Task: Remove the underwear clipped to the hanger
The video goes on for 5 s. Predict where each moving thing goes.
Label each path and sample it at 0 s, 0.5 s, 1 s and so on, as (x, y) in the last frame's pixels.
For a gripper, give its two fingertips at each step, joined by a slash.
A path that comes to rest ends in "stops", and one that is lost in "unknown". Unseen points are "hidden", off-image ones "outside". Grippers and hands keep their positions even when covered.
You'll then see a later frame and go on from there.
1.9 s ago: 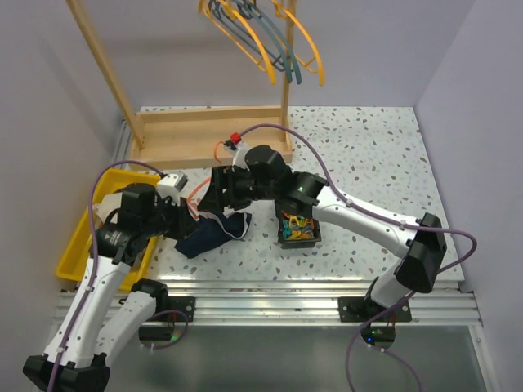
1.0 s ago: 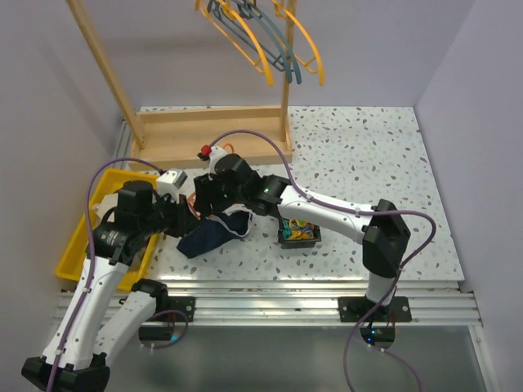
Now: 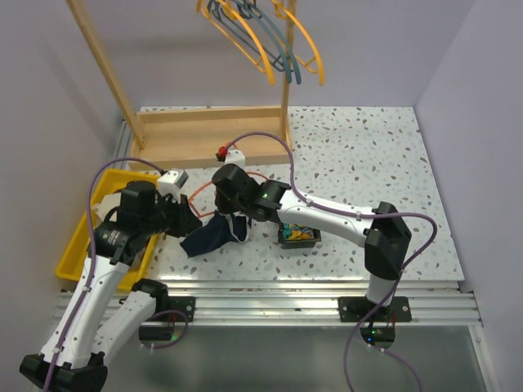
navy underwear with white trim: (215, 233) (213, 232) (211, 232) (210, 231) (209, 231) (206, 229) stops
orange plastic hanger: (229, 186) (220, 185) (211, 183) (201, 182) (199, 181) (199, 181) (198, 180) (197, 180) (196, 179) stops
robot's left gripper: (197, 221)/(199, 222) (187, 219)/(190, 219) (184, 221)/(187, 221) (181, 222)/(184, 222) (179, 223)/(182, 223) stops
robot's right gripper: (220, 201)/(224, 200) (227, 200)/(239, 197) (207, 202)/(234, 202) (194, 197)/(217, 214) (198, 191)/(218, 212) (219, 209)/(239, 230) (214, 183)/(220, 208) (201, 179)/(206, 205) (204, 193)/(212, 218) (194, 202)/(199, 220) (197, 210)/(197, 211)

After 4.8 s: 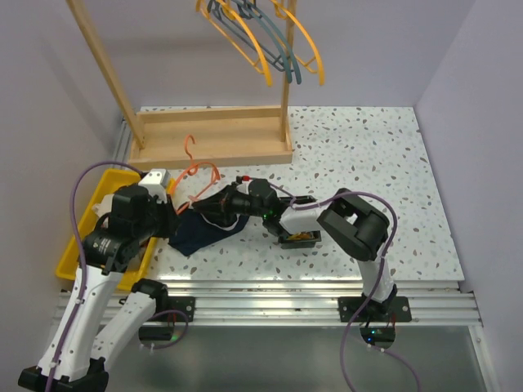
orange plastic hanger: (194, 177) (194, 178) (187, 167) (177, 150) (159, 77) (168, 27) (173, 20) (175, 21) (175, 30) (174, 38) (176, 41)
pink clothespin: (195, 201) (224, 201) (264, 211) (294, 223) stops
robot's left gripper: (178, 220)/(181, 220) (177, 220)/(180, 220) (175, 215)/(178, 215) (164, 193)/(167, 193) (153, 128)/(157, 128) (163, 81)/(167, 81) (165, 56)/(169, 56) (171, 71)/(175, 70) (150, 85)/(185, 82) (176, 188)/(205, 184) (192, 232)/(220, 229)
robot's right gripper: (194, 207)/(194, 208) (218, 214)/(219, 216) (286, 207)/(287, 208) (288, 220)/(306, 229) (288, 219)/(310, 228) (287, 224)/(309, 233) (284, 220)/(305, 228) (283, 220)/(304, 228) (283, 218)/(305, 227) (286, 219)/(309, 227) (290, 220)/(315, 227)

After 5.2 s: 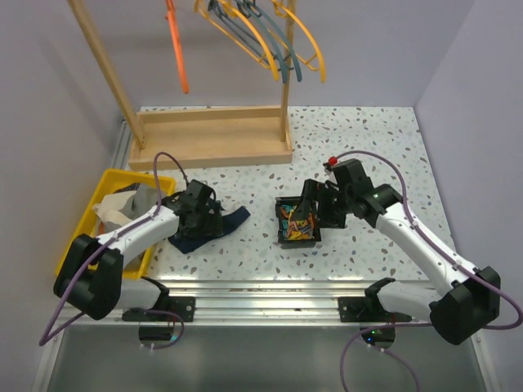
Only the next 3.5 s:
navy underwear with white trim: (204, 223) (211, 216) (200, 180) (170, 178) (147, 199) (132, 218) stops
robot's left gripper: (190, 235)/(218, 233) (207, 226)/(208, 226) (197, 175)/(198, 175) (113, 190)/(114, 189) (129, 227)/(149, 211) (124, 167)/(147, 148) (153, 140)/(170, 125) (191, 145)/(203, 141)
robot's right gripper: (292, 219)/(316, 225) (296, 219)/(321, 225) (295, 219)/(320, 226) (286, 212)/(311, 218) (285, 211)/(309, 215) (286, 195)/(311, 196) (313, 165)/(338, 161) (322, 150)/(346, 143)

